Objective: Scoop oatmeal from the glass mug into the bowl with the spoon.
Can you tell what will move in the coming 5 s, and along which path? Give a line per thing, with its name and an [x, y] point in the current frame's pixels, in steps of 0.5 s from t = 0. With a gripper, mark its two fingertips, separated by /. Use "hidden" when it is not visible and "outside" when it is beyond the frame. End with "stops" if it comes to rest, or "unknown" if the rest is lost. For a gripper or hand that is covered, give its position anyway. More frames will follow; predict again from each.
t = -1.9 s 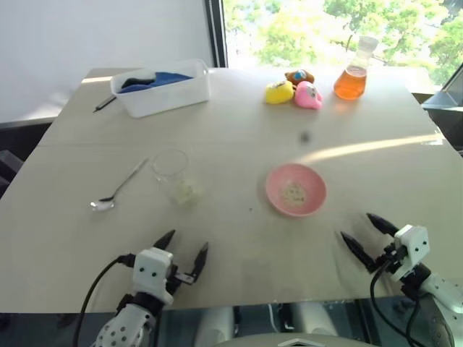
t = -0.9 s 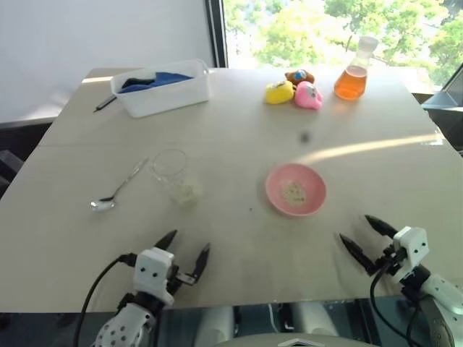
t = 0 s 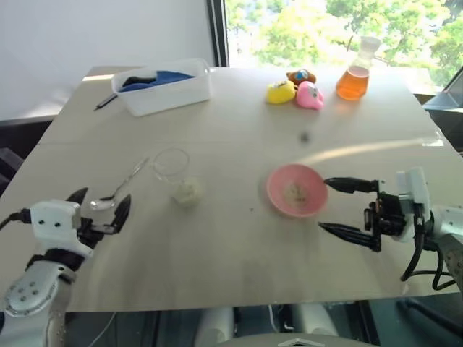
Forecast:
metal spoon: [118, 188] [120, 187] [105, 151] [91, 114] [131, 92] [223, 153] [260, 175] [259, 174] [260, 174] [266, 175] [272, 174]
left gripper: [88, 187]/[130, 194] [103, 185]/[136, 193] [94, 153]/[116, 159] [85, 122]/[96, 125] [126, 103]/[133, 106] [215, 159]/[221, 162] [252, 179]/[256, 182] [251, 178]/[254, 182] [226, 178]/[242, 194] [149, 202]/[175, 209] [132, 187]/[157, 193]
right gripper: [318, 223]/[323, 181] [307, 229]/[307, 184] [305, 222]/[307, 180] [303, 215]/[307, 175] [294, 202]/[301, 168] [273, 173]/[284, 152] [261, 153]/[275, 144] [267, 147]/[273, 144] [273, 145]/[277, 143] [280, 146]/[284, 144] [286, 146]/[290, 144]

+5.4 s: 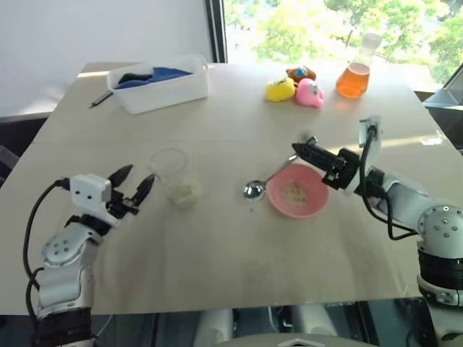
metal spoon: [276, 173] [275, 171] [274, 171] [272, 171] [264, 165] [247, 156] [233, 153] [232, 153] [240, 137] [250, 135] [260, 129]
glass mug: [176, 178] [176, 178] [175, 177] [176, 175] [183, 172] [202, 166] [218, 162] [221, 163] [223, 163] [227, 162] [231, 163]
left gripper: [132, 165]/[155, 173] [144, 155]/[165, 165] [153, 156]/[164, 163] [159, 154]/[165, 158] [169, 150]/[173, 153] [188, 144]/[192, 148] [205, 139]/[208, 143] [208, 139]/[211, 142] [209, 138]/[212, 142] [211, 139]/[214, 143] [213, 141]/[216, 144]
right gripper: [292, 145]/[295, 144] [290, 143]/[295, 142] [290, 143]/[294, 142] [288, 143]/[292, 141] [278, 139]/[282, 137] [254, 133]/[257, 129] [233, 133]/[236, 128] [231, 133]/[234, 129] [245, 111]/[249, 108] [262, 108]/[265, 106] [276, 103]/[279, 101]

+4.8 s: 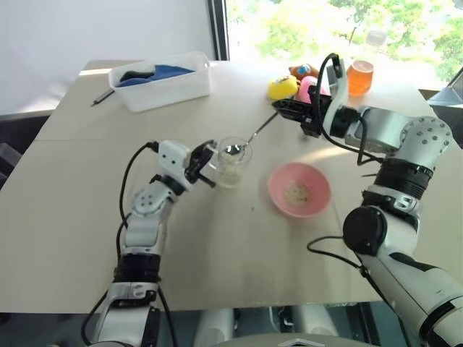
metal spoon: [257, 132] [262, 127] [269, 126] [294, 129] [326, 149] [327, 159] [322, 156] [304, 153] [277, 151] [251, 149] [241, 162]
left gripper: [213, 140]/[216, 144] [213, 141]/[217, 145] [215, 142]/[218, 146] [217, 143]/[220, 147] [218, 144]/[221, 148] [218, 145]/[221, 149] [218, 145]/[221, 149] [218, 145]/[221, 150] [216, 147]/[220, 151] [215, 148]/[219, 152] [211, 152]/[218, 157]
right gripper: [272, 105]/[275, 102] [281, 102]/[284, 99] [292, 100]/[295, 97] [320, 104]/[322, 101] [347, 126]/[350, 123] [340, 131]/[344, 128] [323, 131]/[327, 127] [303, 127]/[307, 123] [279, 119]/[283, 116] [255, 111]/[259, 108] [258, 115]/[269, 110]

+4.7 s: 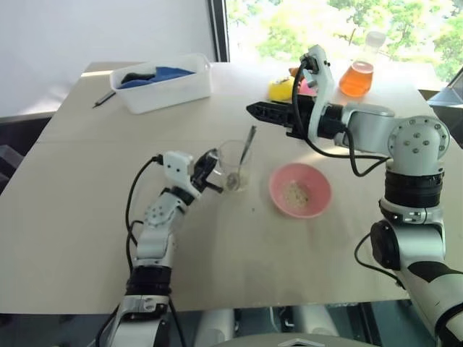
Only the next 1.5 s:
left gripper: [215, 149]/[218, 153] [209, 154]/[218, 160] [202, 159]/[218, 167] [194, 174]/[214, 185]
right gripper: [246, 108]/[255, 104] [266, 119]/[279, 113] [287, 129]/[302, 123] [310, 164]/[325, 155]

